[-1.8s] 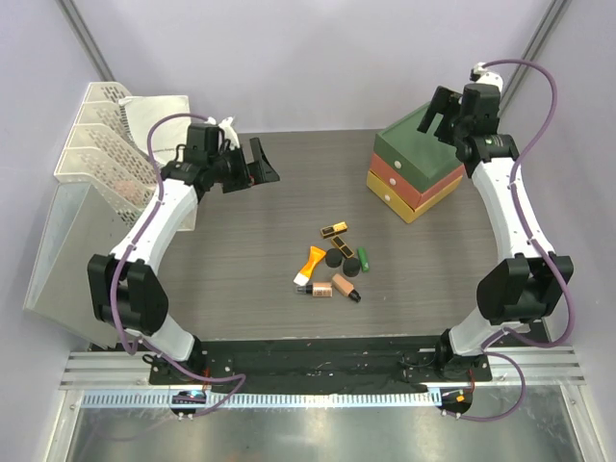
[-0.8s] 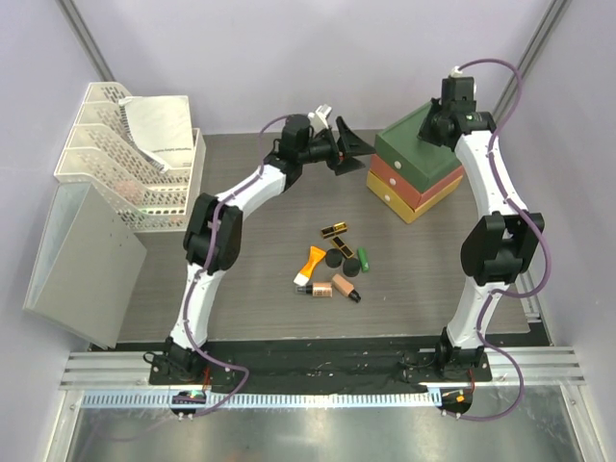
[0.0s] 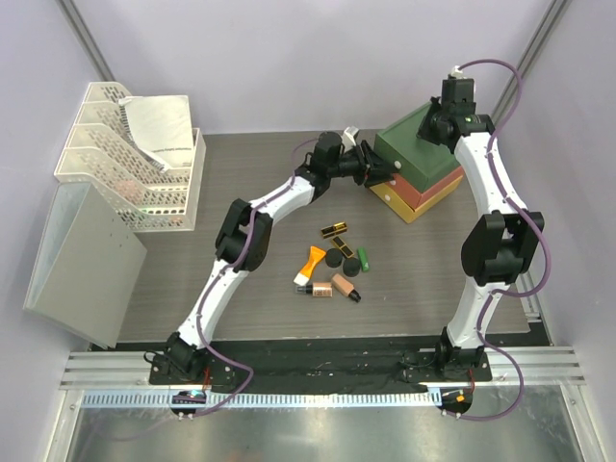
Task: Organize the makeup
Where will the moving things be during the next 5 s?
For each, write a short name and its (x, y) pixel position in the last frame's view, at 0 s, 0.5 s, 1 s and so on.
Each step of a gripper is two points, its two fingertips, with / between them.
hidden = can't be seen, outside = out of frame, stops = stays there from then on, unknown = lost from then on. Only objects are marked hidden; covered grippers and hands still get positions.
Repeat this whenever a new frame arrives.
robot's left gripper: (394, 177)/(397, 171) (393, 175)/(397, 168) (386, 176)/(392, 166) (387, 160)/(393, 151) (392, 163)/(397, 155) (398, 166)/(401, 160) (401, 166)/(401, 166) (395, 181)/(402, 170) (400, 169)/(403, 161) (403, 163)/(406, 155) (405, 164)/(408, 157)

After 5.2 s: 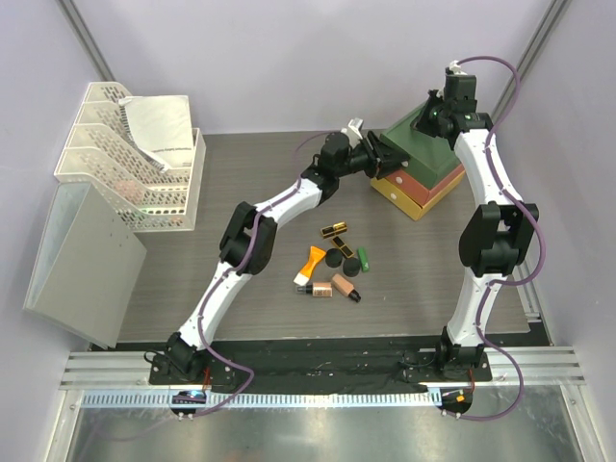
green drawer with white knob: (424, 149) (424, 149) (424, 150) (415, 157) (408, 163) (404, 166) stops
orange tube with white cap: (310, 266) (310, 266) (310, 266) (310, 266) (310, 266) (310, 266) (310, 266) (310, 266) (310, 266) (313, 261) (332, 229)
robot's left gripper: (406, 165)/(409, 158) (406, 165)/(408, 162) (404, 167)/(406, 164) (396, 174)/(398, 172) (388, 183)/(389, 181) (383, 187)/(385, 185) (369, 208)/(385, 201) (317, 245)/(340, 251) (298, 262)/(319, 269) (313, 264)/(313, 264) (337, 223)/(337, 223)

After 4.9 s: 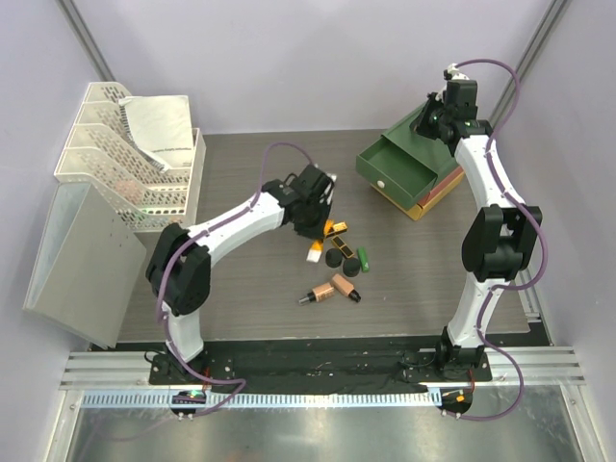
orange tube with white cap: (320, 241) (385, 179) (410, 157) (413, 167) (416, 178) stops
foundation bottle with clear cap: (318, 293) (317, 292) (317, 292) (317, 292) (317, 292) (317, 292) (317, 292) (320, 285) (369, 211) (403, 170) (403, 162)
robot's left gripper: (323, 240)/(323, 240) (389, 176)/(389, 176) (411, 155)/(412, 155) (395, 145)/(409, 137) (341, 221)/(363, 227) (307, 270)/(326, 287) (314, 284)/(327, 297) (320, 284)/(325, 289) (378, 193)/(386, 197) (402, 166)/(409, 165) (403, 144)/(410, 142)

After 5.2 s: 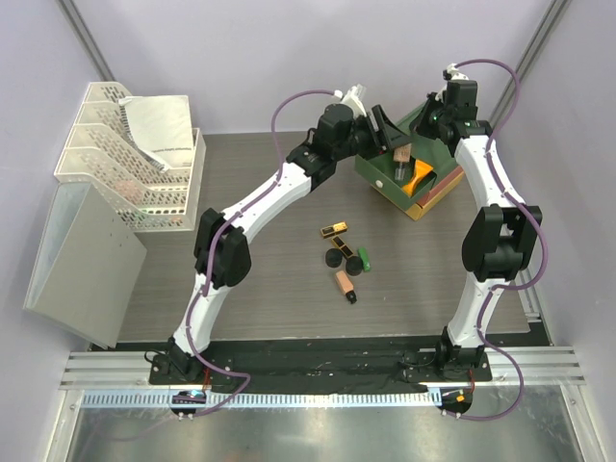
foundation bottle with clear cap: (401, 160) (407, 173) (407, 173) (406, 173) hidden hidden hidden hidden hidden hidden hidden
robot's left gripper: (397, 146)/(411, 140) (401, 143)/(415, 138) (428, 162)/(428, 162) (427, 174)/(427, 174) (419, 170)/(419, 170) (421, 174)/(421, 174) (427, 172)/(427, 172) (428, 166)/(428, 166) (429, 159)/(429, 159) (418, 178)/(418, 178) (410, 169)/(410, 169)

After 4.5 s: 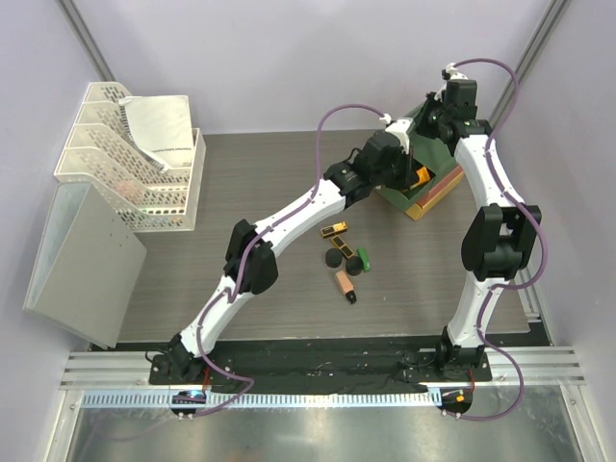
foundation bottle with black cap: (346, 286) (346, 286) (346, 286) (346, 286) (345, 286) (336, 283) (328, 250) (367, 180) (393, 164) (400, 167) (398, 178)
green lip balm stick: (364, 259) (364, 259) (364, 259) (364, 259) (368, 257) (389, 243) (406, 233) (416, 228) stops
round black jar: (354, 266) (354, 266) (354, 266) (354, 266) (356, 265) (367, 263) stops
robot's left gripper: (418, 178)/(418, 178) (411, 171)/(411, 171) (334, 191)/(364, 194) (325, 272)/(354, 271) (343, 290)/(353, 289) (332, 287)/(339, 287) (319, 263)/(327, 263) (364, 189)/(370, 188) (400, 157)/(405, 155) (396, 159)/(410, 151) (389, 162)/(389, 162)

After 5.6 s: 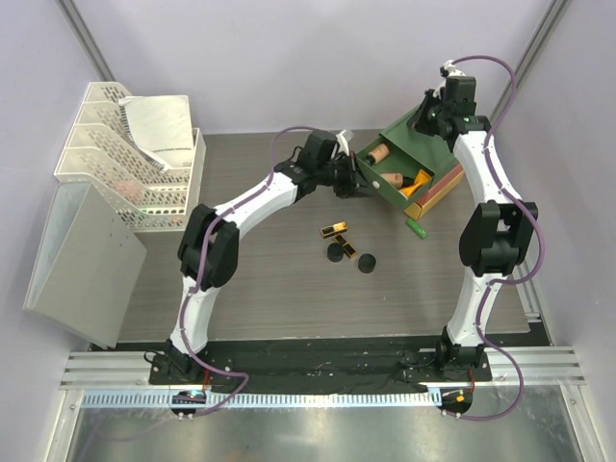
green drawer with white knob: (400, 168) (420, 152) stops
robot's left gripper: (376, 193)/(376, 193) (409, 170)/(409, 170) (407, 179)/(408, 178) (384, 183)/(390, 169) (388, 185)/(391, 176) (393, 179)/(395, 173) (398, 186)/(400, 180) (397, 181)/(399, 176) (397, 181)/(399, 176) (399, 180)/(399, 177) (394, 185)/(395, 182)

